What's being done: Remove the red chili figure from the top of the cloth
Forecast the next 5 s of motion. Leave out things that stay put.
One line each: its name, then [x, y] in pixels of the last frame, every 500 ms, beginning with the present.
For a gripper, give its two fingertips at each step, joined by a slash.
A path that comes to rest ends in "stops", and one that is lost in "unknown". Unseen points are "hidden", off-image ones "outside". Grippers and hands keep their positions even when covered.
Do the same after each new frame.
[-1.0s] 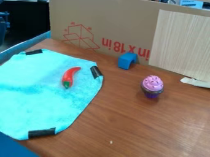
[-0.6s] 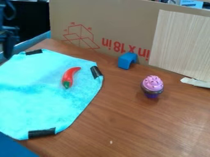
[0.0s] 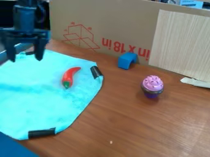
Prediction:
red toy chili pepper: [70, 77] [70, 77] [70, 77] [70, 77] [70, 77] [70, 77] [70, 77] [70, 78] [74, 79] [84, 80] [102, 109]
black robot gripper: [13, 62]/[39, 61] [38, 61]/[65, 65] [52, 59]/[78, 63] [57, 63]/[81, 68] [57, 68]/[80, 73] [58, 72]/[80, 78] [60, 74]/[78, 78] [63, 75]/[76, 79] [67, 77]/[80, 81] [76, 77]/[90, 81] [94, 105]/[109, 109]

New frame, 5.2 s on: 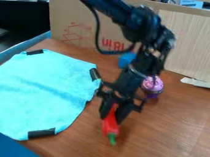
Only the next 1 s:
red toy chili pepper: [111, 124] [112, 127] [111, 128]
black robot gripper: [102, 118]/[118, 124] [95, 119]/[119, 128] [62, 87]/[97, 93]

